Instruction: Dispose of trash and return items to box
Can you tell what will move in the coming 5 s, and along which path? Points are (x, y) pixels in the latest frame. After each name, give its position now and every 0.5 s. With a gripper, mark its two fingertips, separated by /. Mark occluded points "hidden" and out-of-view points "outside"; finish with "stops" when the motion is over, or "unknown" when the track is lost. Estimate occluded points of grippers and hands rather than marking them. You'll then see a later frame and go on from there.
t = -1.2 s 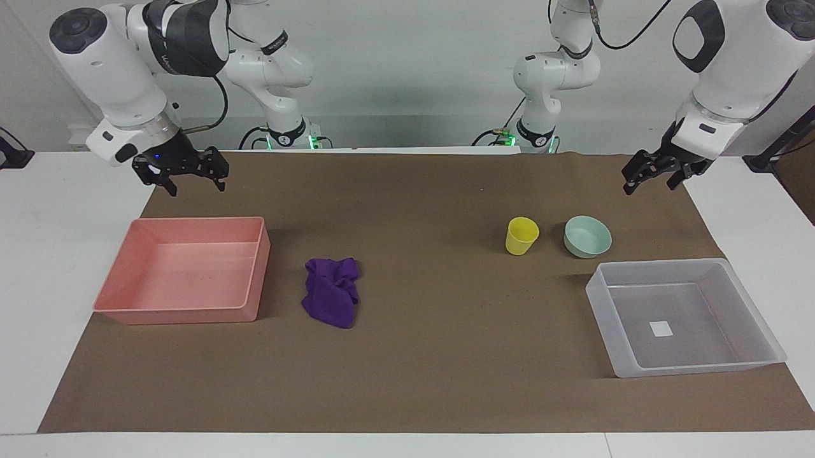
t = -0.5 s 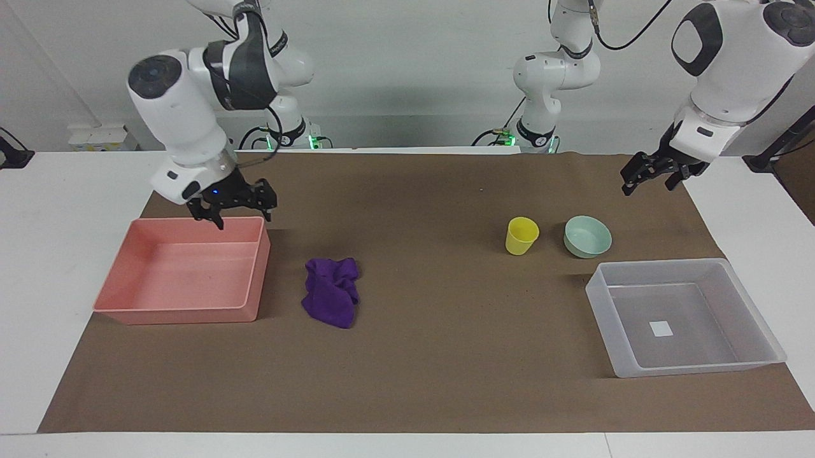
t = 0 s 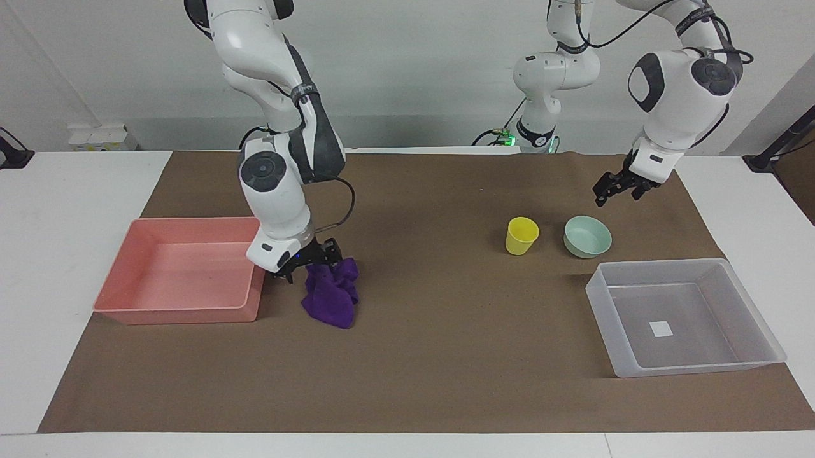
purple cloth: (331, 291) (331, 293) (324, 284) (282, 254) (220, 250) (216, 261) (224, 272) stops
pale green bowl: (587, 237) (587, 237) (587, 237) (585, 236) (619, 225) (642, 267) (655, 313) (641, 321) stops
robot's left gripper: (602, 204)/(635, 196) (589, 224)/(618, 216) (585, 234)/(607, 227) (599, 234)/(601, 233) (631, 218)/(632, 218) (659, 273)/(660, 272) (668, 308)/(669, 308) (656, 308)/(671, 299) (604, 231)/(635, 221) (536, 220)/(565, 211) (526, 228)/(546, 221)
robot's right gripper: (293, 280)/(330, 270) (316, 294)/(337, 288) (319, 284)/(321, 283) (269, 239)/(271, 239) (197, 237)/(200, 237) (209, 254)/(213, 254) (196, 254)/(226, 252) (199, 227)/(241, 222) (208, 184)/(252, 180) (201, 159)/(246, 156) (201, 158)/(245, 155)

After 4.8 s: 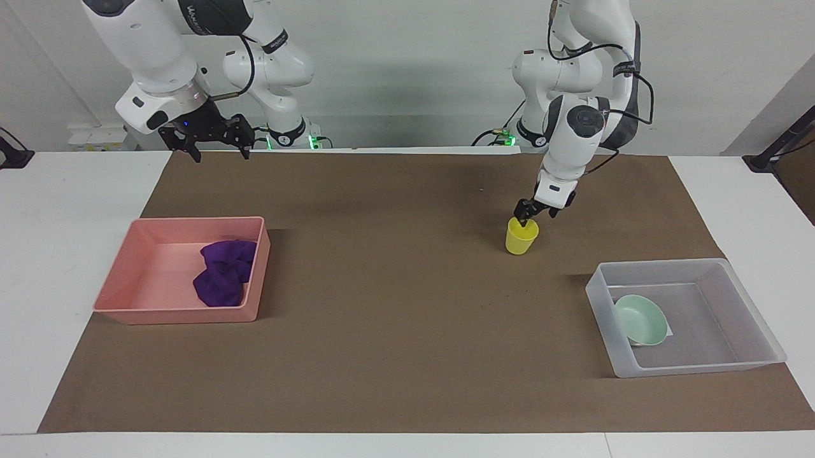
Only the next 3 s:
yellow cup: (521, 235) (521, 232) (533, 242) (636, 280) (639, 308) stops
robot's left gripper: (524, 225)/(551, 216) (533, 230)/(538, 228) (547, 238)/(548, 238) (653, 268)/(654, 267) (647, 298)/(651, 293) (643, 274)/(665, 255) (645, 197)/(680, 186)

